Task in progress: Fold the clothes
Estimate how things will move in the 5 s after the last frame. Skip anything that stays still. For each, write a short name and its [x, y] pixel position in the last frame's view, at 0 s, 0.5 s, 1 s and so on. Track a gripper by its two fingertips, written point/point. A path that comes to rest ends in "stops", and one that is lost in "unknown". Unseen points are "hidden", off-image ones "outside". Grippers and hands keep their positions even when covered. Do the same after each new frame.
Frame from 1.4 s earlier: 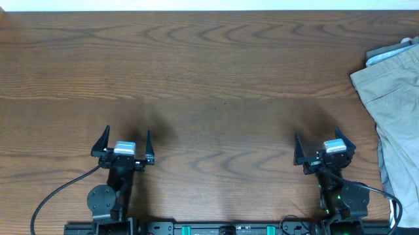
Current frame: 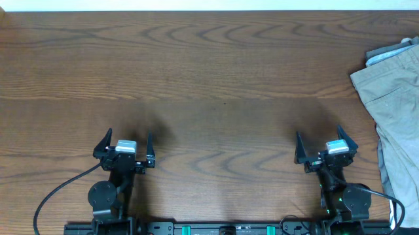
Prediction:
khaki shorts: [399, 125] [399, 125] [399, 125] [399, 125] [399, 125] [399, 125] [399, 125] [400, 125] [392, 125] [346, 132] [283, 123]
robot's left gripper: [114, 131]/[149, 135] [119, 128]/[155, 133] [109, 105]/[146, 107] [116, 88]/[150, 87] [118, 88]/[151, 86] stops
robot's right gripper: [297, 132]/[334, 125] [291, 133]/[329, 120] [292, 102]/[327, 93] [297, 76]/[328, 81] [348, 59]/[377, 74] [346, 73]/[371, 86] [357, 75]/[378, 83] [364, 86]/[365, 86] [356, 38]/[356, 38] [258, 43]/[258, 43] [181, 89]/[194, 76]

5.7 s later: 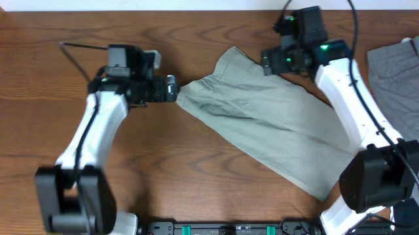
khaki shorts: [280, 121] [280, 121] [280, 120] [287, 70] [288, 60] [288, 60] [288, 60] [285, 55] [289, 62] [294, 78] [298, 84]
robot's left gripper: [154, 88]/[182, 88] [169, 92]/[194, 93] [170, 92]/[193, 95] [170, 94]/[193, 96] [169, 96]/[194, 98] [169, 96]/[194, 98] [169, 96]/[194, 98] [169, 97]/[194, 99] [179, 103]/[201, 104] [206, 101]/[228, 111] [204, 97]/[221, 106]
robot's right gripper: [264, 63]/[292, 58] [298, 90]/[326, 89] [297, 95]/[297, 95] [299, 35]/[321, 33] [326, 77]/[354, 87] [336, 86]/[355, 102] [339, 90]/[341, 91] [342, 68]/[342, 68] [341, 56]/[341, 56] [332, 46]/[333, 46] [330, 48]/[330, 48]

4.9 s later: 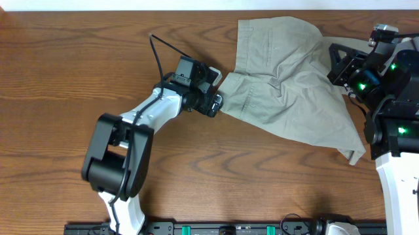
khaki shorts: [298, 84] [298, 84] [293, 86] [270, 98] [250, 104] [242, 105] [232, 106] [231, 103] [230, 99] stops
robot's left gripper: [204, 95]/[222, 105] [207, 92]/[222, 101] [213, 107]/[214, 107] [164, 92]/[165, 92] [143, 96]/[143, 96] [131, 102]/[131, 102] [125, 109]/[126, 108] [125, 106]/[125, 106] stops
robot's right gripper: [330, 47]/[331, 47] [323, 66]/[324, 66] [326, 81]/[327, 81] [311, 110]/[315, 112] [297, 131]/[315, 139] [300, 121]/[302, 122] [297, 111]/[310, 118] [287, 143]/[291, 145] [295, 101]/[298, 102] [282, 136]/[298, 146] [281, 165]/[297, 176]

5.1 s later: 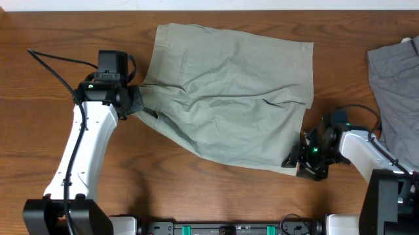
khaki shorts: [228, 97] [228, 97] [220, 102] [208, 108] stops
robot's left gripper: [125, 104]/[126, 104] [125, 104]/[126, 103] [115, 96]/[116, 96] stops
robot's right gripper: [283, 165]/[297, 174] [285, 160]/[286, 161] [305, 102]/[309, 104] [275, 159]/[290, 162] [260, 193]/[272, 192] [263, 189]/[267, 190] [265, 180]/[265, 180] [261, 180]/[276, 183] [264, 184]/[274, 187] [266, 187]/[268, 188] [262, 171]/[262, 171]

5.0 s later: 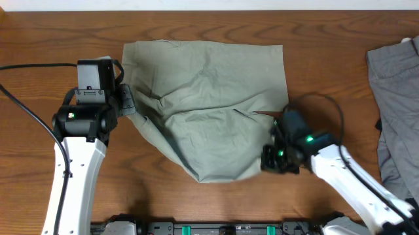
khaki shorts: [207, 105] [208, 93] [209, 92] [209, 95] stops
robot's left gripper: [116, 97]/[117, 96] [109, 96]/[110, 96] [111, 102]/[112, 102] [119, 108]/[120, 108] stops
robot's right gripper: [262, 166]/[262, 166] [296, 113]/[296, 113] [301, 109]/[301, 109] [284, 101]/[288, 102] [279, 109]/[290, 110] [279, 114]/[283, 115] [281, 111]/[288, 111] [282, 118]/[289, 118] [282, 118]/[282, 118] [288, 105]/[288, 105] [278, 116]/[288, 116]

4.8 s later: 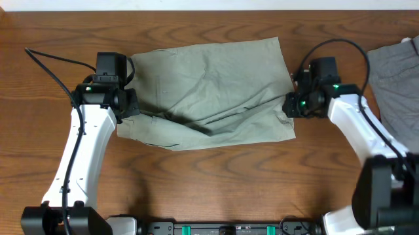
robot's left gripper: [119, 108]/[120, 108] [117, 108]/[117, 108] [117, 108]/[118, 108] [117, 108]/[117, 108] [101, 107]/[102, 106] [101, 107]/[103, 106] [101, 107]/[103, 106] [100, 107]/[104, 106] [102, 117]/[116, 112] [130, 135]/[144, 130] [144, 131]/[147, 130]
robot's right gripper: [282, 109]/[291, 109] [276, 115]/[280, 115] [278, 109]/[278, 109] [285, 108]/[285, 108] [325, 94]/[326, 94] [286, 124]/[295, 126] [275, 130]/[278, 131] [279, 120]/[279, 120] [301, 108]/[301, 108] stops

